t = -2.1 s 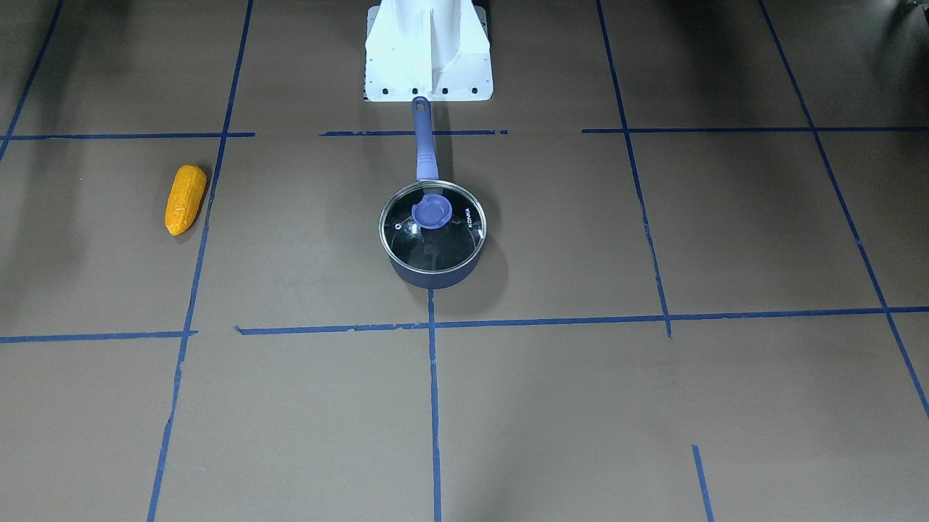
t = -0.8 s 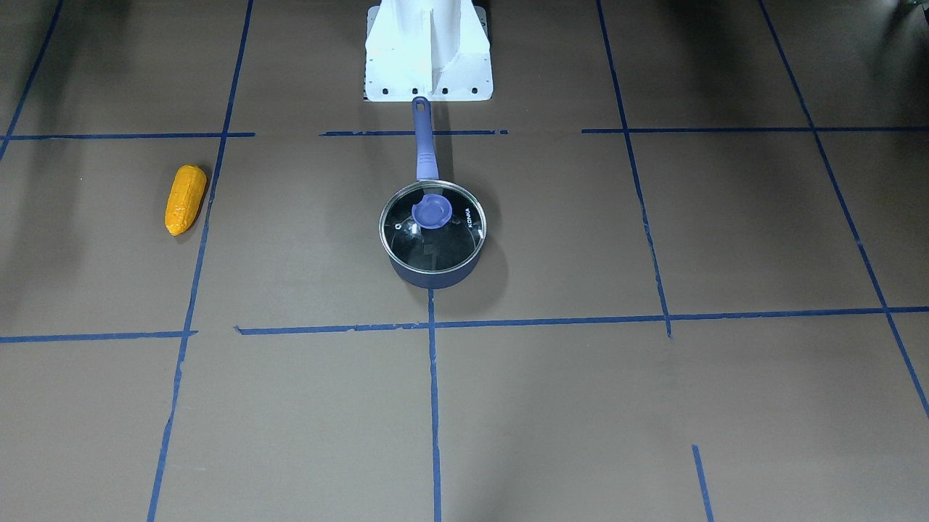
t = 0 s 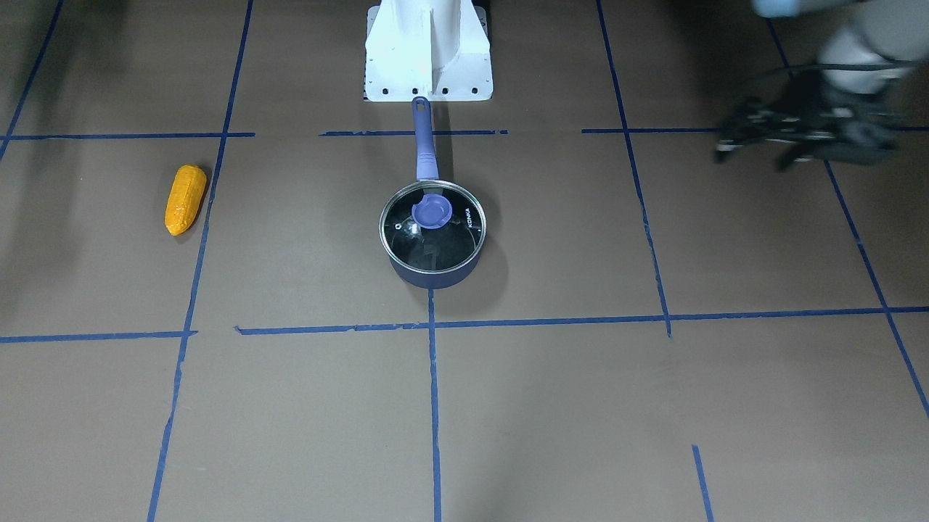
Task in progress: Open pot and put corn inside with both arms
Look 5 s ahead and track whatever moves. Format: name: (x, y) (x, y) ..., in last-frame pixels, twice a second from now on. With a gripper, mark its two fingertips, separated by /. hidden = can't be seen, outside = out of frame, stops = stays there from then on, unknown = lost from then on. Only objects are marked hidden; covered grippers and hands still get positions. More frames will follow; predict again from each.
glass lid with blue knob: (433, 225) (433, 225) (433, 225) (433, 225) (433, 225) (432, 225) (434, 224) (492, 221) (549, 218) (576, 219) (581, 225)
robot's left gripper: (772, 168)/(715, 161) (564, 154)/(508, 150) (495, 181)/(439, 181) (460, 201)/(404, 206) (451, 211)/(396, 217) (452, 221)/(400, 228) (444, 225)/(406, 229) (469, 206)/(428, 210) (565, 198)/(526, 202) (596, 229)/(561, 231) (602, 231)/(569, 234)

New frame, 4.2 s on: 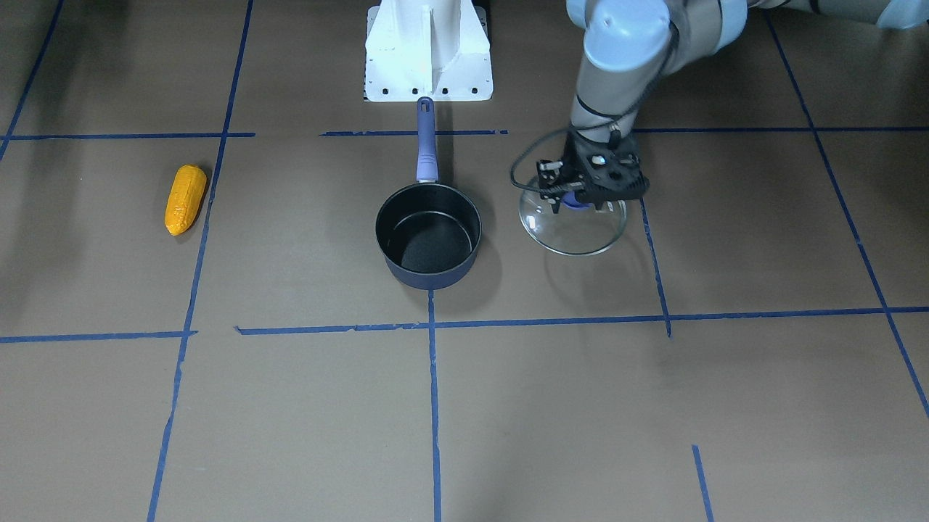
glass lid with blue knob: (573, 216) (578, 222) (583, 227) (587, 233) stops
yellow corn cob: (184, 199) (184, 199) (184, 199) (184, 199) (184, 199) (184, 199) (222, 196) (279, 192) (336, 189) (384, 198) (425, 217)
robot's left gripper: (593, 210)/(555, 213) (595, 231)/(561, 234) (607, 230)/(574, 233) (619, 226)/(571, 230) (646, 217)/(597, 222) (664, 213)/(615, 219) (665, 212)/(616, 219) (665, 211)/(616, 217) (683, 199)/(634, 205) stops
robot's right gripper: outside outside outside outside (115, 203)/(65, 206) (197, 198)/(153, 193) (218, 213)/(178, 208) (215, 211)/(196, 209) (312, 197)/(292, 198) (435, 203)/(413, 202) (461, 227)/(439, 225)

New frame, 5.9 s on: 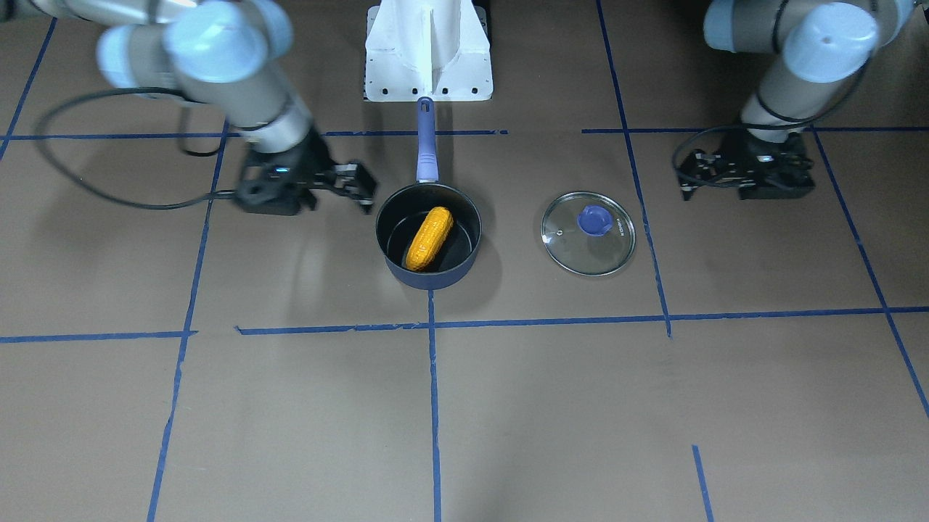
robot's left gripper: (735, 197)/(683, 198) (869, 198)/(811, 190) outside outside outside outside outside stops
robot's right gripper: (377, 224)/(326, 220) (172, 230)/(118, 233) outside outside outside outside outside outside outside outside outside

